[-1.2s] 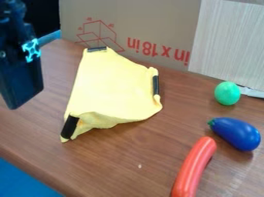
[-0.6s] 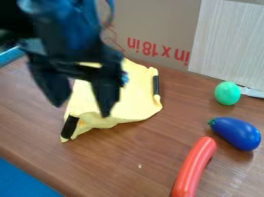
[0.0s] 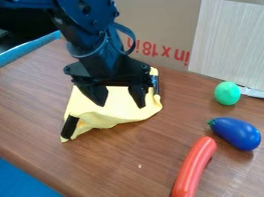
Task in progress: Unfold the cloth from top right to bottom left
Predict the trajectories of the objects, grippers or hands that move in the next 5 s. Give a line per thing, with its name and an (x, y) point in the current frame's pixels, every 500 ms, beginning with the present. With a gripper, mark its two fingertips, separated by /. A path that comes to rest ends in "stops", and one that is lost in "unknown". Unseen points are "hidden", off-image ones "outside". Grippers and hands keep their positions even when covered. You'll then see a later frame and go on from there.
yellow cloth with black tape: (110, 92) (110, 92) (110, 92) (110, 92) (110, 92) (110, 92) (111, 93) (111, 93) (109, 94) (103, 96) (98, 98)
black robot gripper: (102, 106)/(141, 108) (111, 96)/(147, 92) (124, 93)/(157, 89) (131, 92)/(163, 89) (136, 93)/(167, 92) (142, 95)/(168, 93) (147, 95)/(166, 94) (153, 96)/(164, 95) (144, 93)/(151, 92) (115, 84)/(123, 83) (87, 75)/(94, 74)

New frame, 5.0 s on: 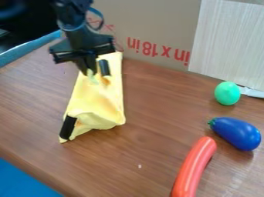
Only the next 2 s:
yellow cloth with black tape: (98, 98) (71, 90) (50, 86) (38, 87) (35, 85)
black robot gripper: (87, 75)/(94, 74) (46, 60)/(53, 60) (14, 46)/(19, 47) (0, 36)/(1, 36) outside

